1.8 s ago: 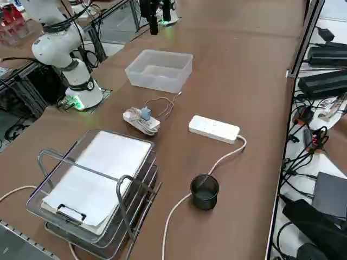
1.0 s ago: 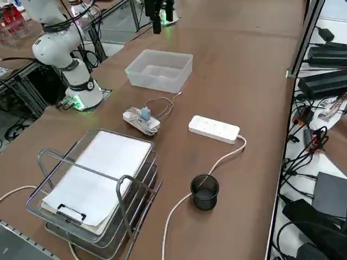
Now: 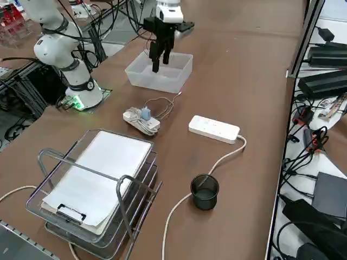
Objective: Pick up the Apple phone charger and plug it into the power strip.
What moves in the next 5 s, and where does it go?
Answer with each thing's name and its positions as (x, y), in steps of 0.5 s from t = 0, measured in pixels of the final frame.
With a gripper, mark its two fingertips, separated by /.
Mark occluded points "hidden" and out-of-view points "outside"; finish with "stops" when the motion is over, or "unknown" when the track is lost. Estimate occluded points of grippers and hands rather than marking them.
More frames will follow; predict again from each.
light blue phone charger: (146, 114) (146, 114) (146, 114) (146, 114) (146, 114) (146, 114) (146, 114) (146, 113) (147, 113) (151, 108) (158, 100)
gripper: (155, 72)/(165, 65) (153, 88)/(164, 82) (146, 98)/(159, 93) (144, 106)/(157, 100) (143, 110)/(155, 104) (142, 113)/(154, 108) (141, 117)/(151, 112) (144, 117)/(149, 114) (145, 116)/(150, 113) (145, 112)/(150, 110) (154, 103)/(159, 101)

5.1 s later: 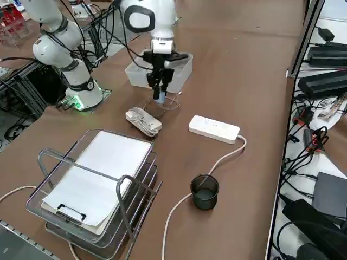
light blue phone charger: (160, 97) (176, 92) (186, 93) (191, 99) (196, 106) (198, 110) (198, 113) (197, 115) stops
gripper: (158, 99)/(163, 97) (173, 92)/(178, 89) (186, 96)/(190, 93) (189, 105)/(193, 101) (194, 108)/(197, 104) (197, 112)/(200, 108) (196, 114)/(199, 110) (195, 118)/(198, 113) stops

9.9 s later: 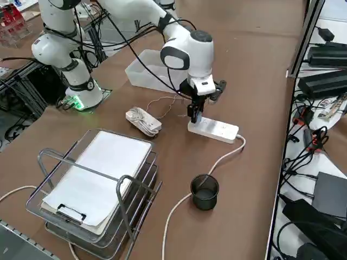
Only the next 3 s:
gripper: (194, 122)/(200, 113) (195, 118)/(204, 106) (195, 101)/(205, 88) (186, 73)/(197, 61) (174, 51)/(185, 39) (164, 39)/(177, 28) (158, 34)/(171, 21)

